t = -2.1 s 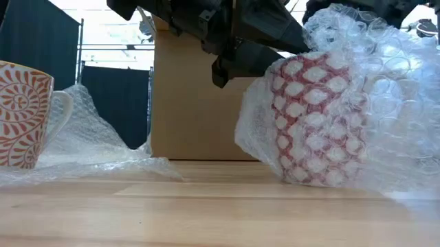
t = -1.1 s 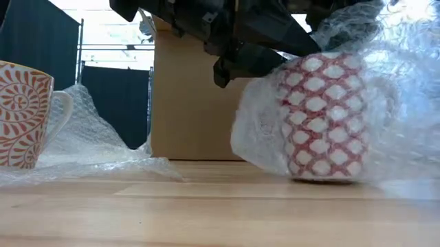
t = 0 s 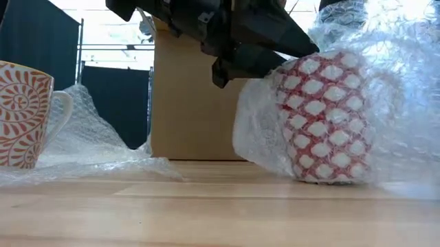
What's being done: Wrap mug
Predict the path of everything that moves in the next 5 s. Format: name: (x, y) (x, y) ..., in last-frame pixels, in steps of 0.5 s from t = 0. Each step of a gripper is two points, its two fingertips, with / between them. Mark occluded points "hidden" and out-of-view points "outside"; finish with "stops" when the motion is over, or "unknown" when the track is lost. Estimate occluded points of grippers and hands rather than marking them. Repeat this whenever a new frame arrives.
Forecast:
right gripper: (330, 34)/(344, 33) (326, 47)/(340, 47) (332, 53)/(345, 52) (340, 42)/(353, 41) (334, 52)/(347, 51) (328, 62)/(342, 62) (325, 61)/(339, 61) (327, 51)/(340, 50) (326, 61)/(340, 60) (329, 56)/(342, 56) (338, 15)/(349, 15)

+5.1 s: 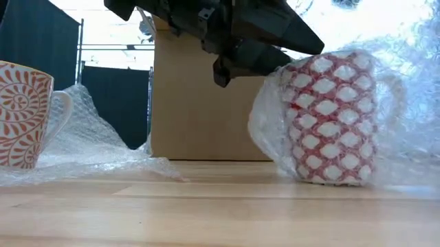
bubble wrap sheet: (357, 99) (357, 101) (355, 109) (354, 109) (352, 109) (343, 113) stops
left gripper: (324, 48)/(294, 61) (324, 48)/(296, 61) (328, 49)/(298, 62) (327, 48)/(300, 61) stops
right gripper: (340, 7)/(351, 7) (329, 54)/(341, 54) (323, 86)/(334, 86) (323, 71)/(334, 71) (317, 47)/(330, 48) (324, 70)/(336, 70) (323, 86)/(334, 86) (324, 55)/(335, 55) (315, 58)/(326, 58) (309, 86)/(320, 86) (315, 79)/(326, 79)

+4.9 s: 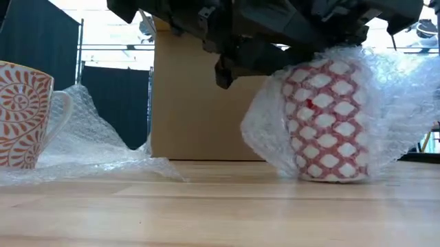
red lattice-patterned mug: (327, 119) (333, 119) (339, 120) (339, 120) (337, 120) (337, 121) (309, 119) (345, 116) (335, 124) (286, 126) (286, 126)
bubble wrap sheet: (340, 113) (343, 112) (346, 114) (346, 115) (347, 113) (351, 112) (322, 113) (339, 110) (341, 120) (307, 128) (307, 128)
left gripper: (325, 49)/(301, 64) (331, 45)/(308, 62) (319, 0)/(307, 29) (237, 2)/(234, 27) (224, 19)/(219, 43) (219, 32)/(214, 52) (221, 31)/(216, 52) (219, 27)/(214, 50) (208, 26)/(205, 49) (204, 43)/(207, 54) (220, 69)/(229, 56)
right gripper: (313, 86)/(324, 86) (326, 53)/(337, 53) (378, 60)/(388, 60) (416, 86)/(430, 86) (403, 96)/(414, 93) (386, 115)/(397, 106) (364, 117)/(375, 106) (386, 84)/(405, 79) (408, 67)/(428, 60) (423, 70)/(419, 58) (388, 98)/(368, 83)

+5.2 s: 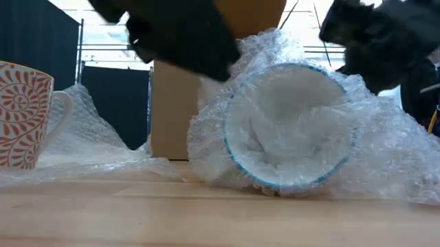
red lattice-patterned mug: (286, 126) (275, 127) (315, 108) (326, 113) (326, 113) (327, 113) (324, 113) (330, 106) (275, 22) hidden hidden
bubble wrap sheet: (307, 128) (311, 134) (330, 96) (342, 102) (342, 102) (342, 103) (340, 102) (341, 96) (273, 24) hidden hidden
left gripper: (227, 79)/(238, 56) (269, 85)/(235, 84) (300, 38)/(274, 49) (298, 41)/(275, 54) (276, 63)/(257, 76) (254, 84)/(240, 99) (259, 74)/(231, 93) (266, 84)/(239, 97) (213, 17)/(194, 22) outside outside
right gripper: (375, 110)/(347, 93) (337, 141)/(313, 127) (382, 120)/(368, 103) (382, 113)/(371, 103) (382, 115)/(372, 104) (383, 116)/(373, 106) (379, 107)/(370, 99) (386, 106)/(376, 96) (381, 125)/(379, 89) (369, 126)/(377, 87) (357, 121)/(373, 85)

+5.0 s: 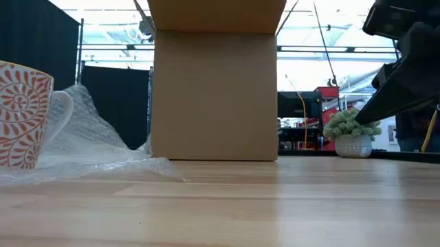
right gripper: (357, 121)/(373, 85) (355, 126)/(373, 88) (363, 141)/(371, 117) (371, 157)/(370, 146) (376, 164)/(370, 158) (379, 165)/(372, 159) (382, 167)/(374, 161) (383, 168)/(376, 162) (382, 167)/(375, 161) (363, 140)/(357, 134) (339, 116)/(333, 110)

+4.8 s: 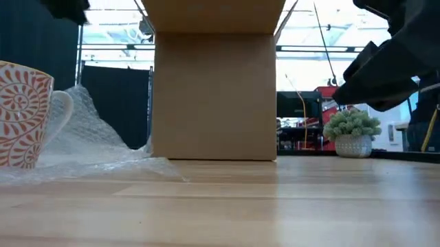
orange swirl-patterned mug: (22, 115) (22, 115) (22, 115) (15, 115) (38, 93) (113, 60) (106, 61) (112, 64) (121, 65) (131, 67) (136, 69)
bubble wrap sheet: (77, 148) (77, 148) (77, 148) (71, 144) (100, 161) (93, 161) (115, 160) (216, 157) (214, 169) (211, 181) (210, 189)
left gripper: (58, 15)/(82, 23) (0, 45)/(10, 27) (0, 69)/(20, 57) (0, 103)/(21, 96) (5, 102)/(45, 82) (129, 55)/(131, 45) (119, 49)/(124, 41) (123, 48)/(129, 41) (138, 55)/(140, 46) (153, 62)/(150, 52) (162, 66)/(157, 55)
right gripper: (338, 103)/(333, 97) (340, 137)/(334, 130) (336, 147)/(331, 140) (331, 141)/(324, 134) (272, 77)/(267, 69) (210, 123)/(209, 103) (235, 183)/(223, 167) (356, 125)/(352, 108) (385, 147)/(375, 135) (414, 169)/(397, 162) (432, 183)/(411, 178)

